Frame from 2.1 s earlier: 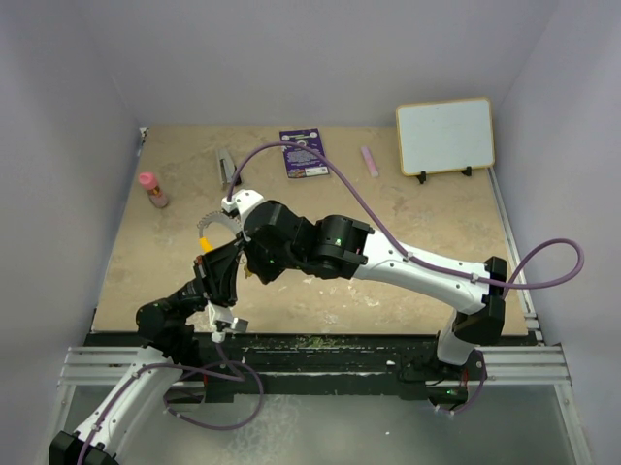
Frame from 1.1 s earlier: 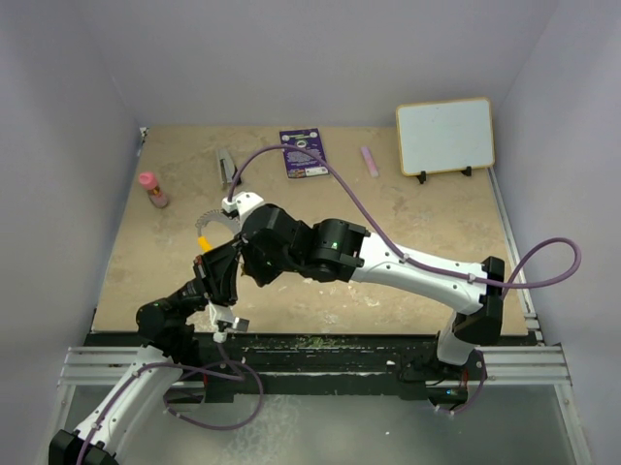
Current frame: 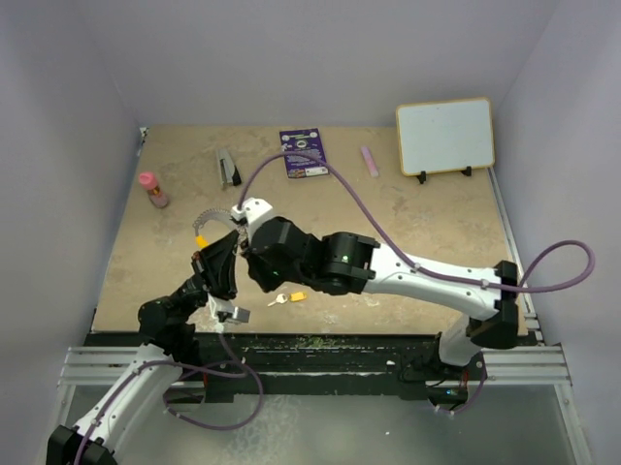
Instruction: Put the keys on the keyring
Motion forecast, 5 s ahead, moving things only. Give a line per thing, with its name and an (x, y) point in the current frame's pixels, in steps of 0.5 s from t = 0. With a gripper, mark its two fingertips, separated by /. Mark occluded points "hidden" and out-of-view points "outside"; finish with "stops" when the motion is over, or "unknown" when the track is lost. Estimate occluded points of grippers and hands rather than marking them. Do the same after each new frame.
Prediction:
large metal keyring with yellow sleeve: (217, 231) (219, 232) (222, 232) (223, 231) (222, 230) (235, 235) (229, 238) (233, 246) (241, 257) (246, 264) (246, 264)
robot's left gripper: (238, 232)/(238, 232) (228, 232)/(229, 232) (240, 236)/(240, 236) (240, 235)/(241, 235) (239, 234)/(240, 235) (248, 242)/(251, 244) (252, 245)/(257, 248) (250, 254)/(256, 256) (259, 268)/(265, 275) (173, 189)/(212, 208) (150, 200)/(192, 214)
robot's right gripper: (251, 271)/(253, 269) (268, 238)/(292, 222) (243, 245)/(255, 239) (237, 255)/(245, 251) (238, 256)/(238, 256) (249, 262)/(249, 262) (257, 253)/(257, 253) (270, 239)/(270, 239) (286, 220)/(286, 220) (286, 255)/(295, 250) (248, 238)/(262, 232)

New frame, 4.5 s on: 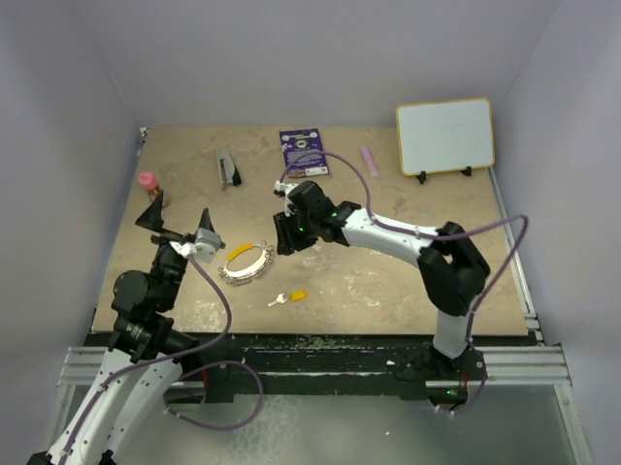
large metal keyring with yellow sleeve: (246, 264) (246, 264) (246, 263) (249, 261) (277, 253) (259, 269) (258, 281) (257, 283) (261, 279) (264, 285) (263, 288)
robot's left gripper: (164, 190)/(205, 207) (149, 200)/(191, 214) (148, 201)/(190, 214) (156, 202)/(197, 217) (217, 207)/(247, 238) (251, 225)/(270, 262) (267, 243)/(274, 287) (265, 243)/(273, 281) (266, 257)/(269, 284) (265, 261)/(266, 280) (265, 266)/(266, 279)
robot's right gripper: (279, 250)/(289, 246) (249, 242)/(263, 236) (257, 248)/(268, 244) (272, 249)/(272, 249) (278, 232)/(278, 232) (276, 240)/(276, 240) (275, 250)/(275, 250) (259, 264)/(259, 264) (262, 264)/(262, 264) (264, 269)/(264, 269) (262, 279)/(262, 279)

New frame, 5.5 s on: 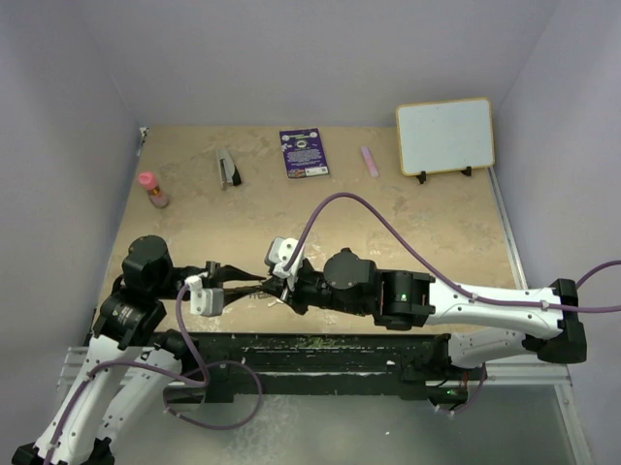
large metal keyring with yellow sleeve: (257, 290) (254, 284) (252, 278) (246, 271) (230, 251) (229, 250) (229, 249) (229, 249) (229, 249) (235, 249) (243, 250)
silver key with yellow tag: (288, 298) (288, 298) (288, 298) (288, 298) (288, 298) (288, 298) (288, 298) (288, 298) (287, 298) (288, 286) (286, 268)
robot's left gripper: (267, 280)/(267, 287) (266, 281)/(266, 282) (264, 272)/(264, 273) (258, 259)/(259, 260) (239, 234)/(240, 234) (239, 233)/(239, 234) (238, 233)/(239, 233) (238, 232)/(239, 233) (238, 232)/(238, 233) (238, 232)/(238, 232) (254, 233)/(255, 233)
robot's right gripper: (261, 284)/(261, 284) (263, 284)/(263, 284) (288, 269)/(299, 252) (292, 283)/(307, 270) (291, 306)/(303, 297) (286, 293)/(294, 287) (288, 294)/(288, 294) (285, 291)/(291, 286) (285, 294)/(287, 292) (294, 287)/(294, 287) (292, 260)/(292, 260)

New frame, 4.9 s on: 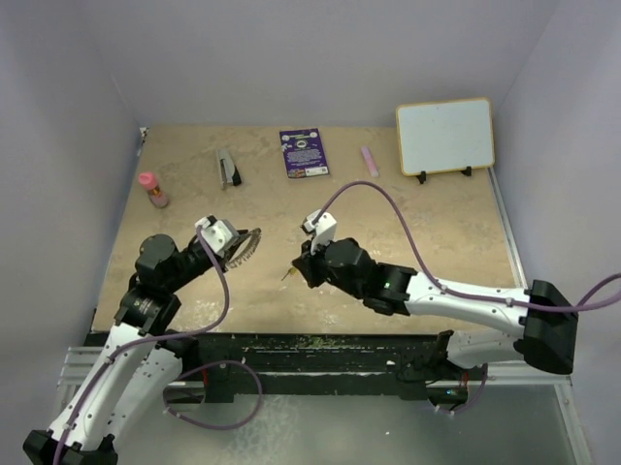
large metal keyring with yellow sleeve: (241, 249) (251, 255) (254, 260) (255, 262) (255, 263) (255, 263) (256, 264) (242, 251) (234, 244) stops
silver key with yellow tag: (290, 272) (277, 255) (271, 253) (268, 253) (265, 255) (267, 256) (271, 256) (286, 306) (291, 325) (289, 322) (286, 310)
robot's left gripper: (249, 231)/(249, 231) (259, 236)/(259, 236) (261, 240)/(261, 241) (262, 241)/(262, 241) (263, 242)/(263, 243) (264, 244)/(264, 244) (264, 245)/(264, 245) (258, 238)/(258, 238) (233, 222)/(233, 222) stops
robot's right gripper: (294, 262)/(294, 262) (275, 246)/(275, 246) (271, 242)/(271, 242) (266, 239)/(266, 239) (263, 242)/(263, 242) (264, 242)/(264, 242) (268, 238)/(268, 238) (278, 239)/(278, 239) (289, 309)/(300, 300) (286, 320)/(295, 312) (293, 308)/(293, 308)

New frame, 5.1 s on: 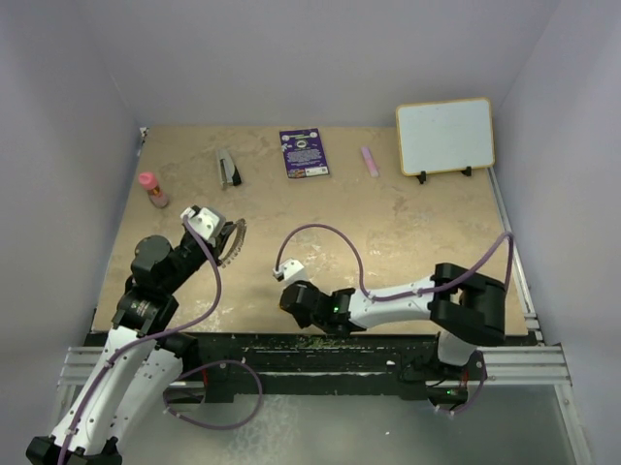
large metal keyring with yellow sleeve: (231, 242) (248, 254) (259, 269) (260, 280) (260, 283) (259, 279) (257, 272) (255, 265) (252, 260) stops
silver key with yellow tag: (288, 310) (277, 295) (269, 285) (264, 278) (260, 275) (266, 266) (280, 260) (277, 256) (269, 256) (264, 277) (266, 270)
robot's left gripper: (234, 223)/(234, 223) (252, 232)/(253, 232) (266, 253)/(266, 253) (270, 264)/(270, 264) (271, 268)/(271, 269) (269, 261)/(269, 262) (268, 258)/(268, 258) (263, 247)/(263, 247) (263, 248)/(263, 249) (256, 231)/(256, 231) (261, 246)/(261, 246)
robot's right gripper: (297, 307)/(297, 307) (289, 285)/(289, 285) (279, 289)/(279, 289) (270, 279)/(270, 279) (266, 265)/(266, 265) (273, 263)/(273, 263) (281, 263)/(281, 263) (275, 264)/(275, 264) (262, 265)/(262, 265) (263, 275)/(263, 275) (261, 261)/(261, 261)

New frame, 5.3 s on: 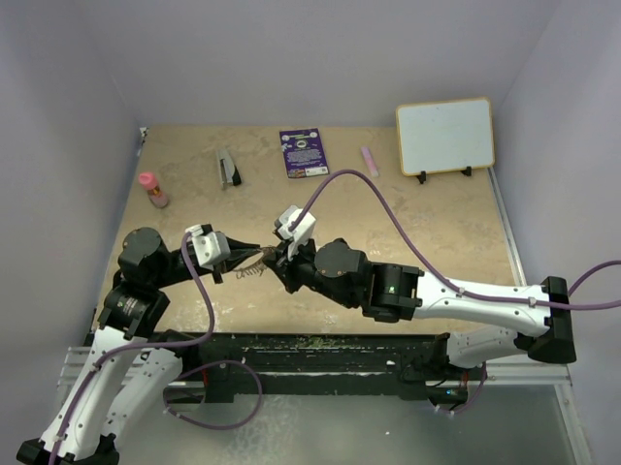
large metal keyring with yellow sleeve: (250, 262) (249, 262) (249, 261) (250, 263) (250, 262) (248, 253) (248, 246) (251, 253) stops
robot's left gripper: (261, 246)/(261, 247) (261, 247)/(261, 247) (261, 246)/(261, 247) (262, 249)/(262, 249) (260, 244)/(260, 245) (259, 239)/(259, 239) (257, 228)/(257, 228) (261, 236)/(261, 236) (262, 243)/(262, 243) (261, 240)/(261, 240) (259, 238)/(260, 239)
robot's right gripper: (264, 257)/(264, 257) (262, 255)/(262, 255) (263, 252)/(263, 252) (263, 245)/(263, 245) (263, 242)/(263, 242) stops

